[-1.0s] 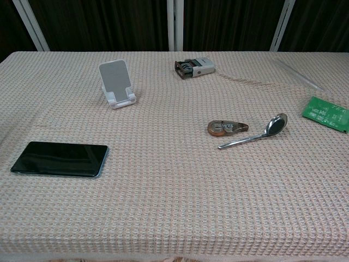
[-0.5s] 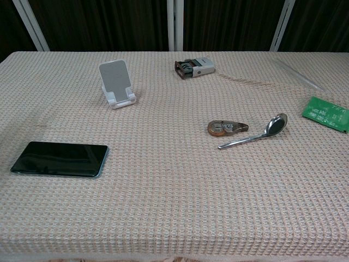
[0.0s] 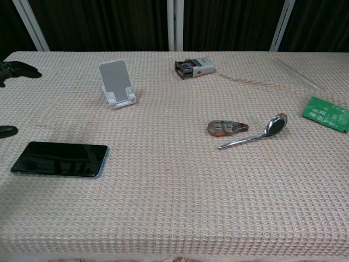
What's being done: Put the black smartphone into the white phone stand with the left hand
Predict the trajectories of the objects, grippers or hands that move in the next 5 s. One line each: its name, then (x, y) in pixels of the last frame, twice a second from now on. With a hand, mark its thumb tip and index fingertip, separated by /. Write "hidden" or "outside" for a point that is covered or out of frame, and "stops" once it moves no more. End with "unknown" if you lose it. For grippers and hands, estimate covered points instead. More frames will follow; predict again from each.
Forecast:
black smartphone: (62, 159) (62, 159) (62, 159) (61, 159) (60, 159) (58, 154) (56, 144) (53, 135) (51, 125) (50, 79) (75, 31)
left robot hand: (17, 130)/(41, 75) (43, 169)/(66, 118) (43, 178)/(70, 130) (40, 179)/(69, 140) (40, 178)/(67, 145) (38, 172)/(65, 140) (35, 162)/(63, 127) (32, 152)/(61, 117) (31, 142)/(60, 107) (23, 91)/(55, 57) (47, 32)/(83, 5)

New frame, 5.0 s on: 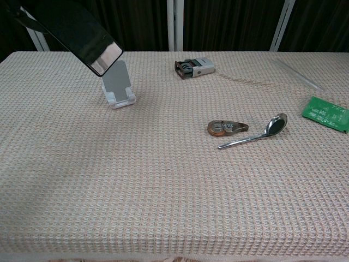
black smartphone: (75, 31) (104, 42) (107, 51) (110, 58) (107, 63) (108, 64) (111, 63) stops
left robot hand: (47, 32)/(83, 5) (80, 43)/(121, 29) (83, 50)/(125, 41) (88, 55)/(130, 51) (87, 59)/(128, 59) (88, 60)/(128, 62) (92, 60)/(131, 61) (92, 60)/(131, 61) (91, 60)/(129, 60) (88, 55)/(139, 54) (86, 51)/(146, 41)

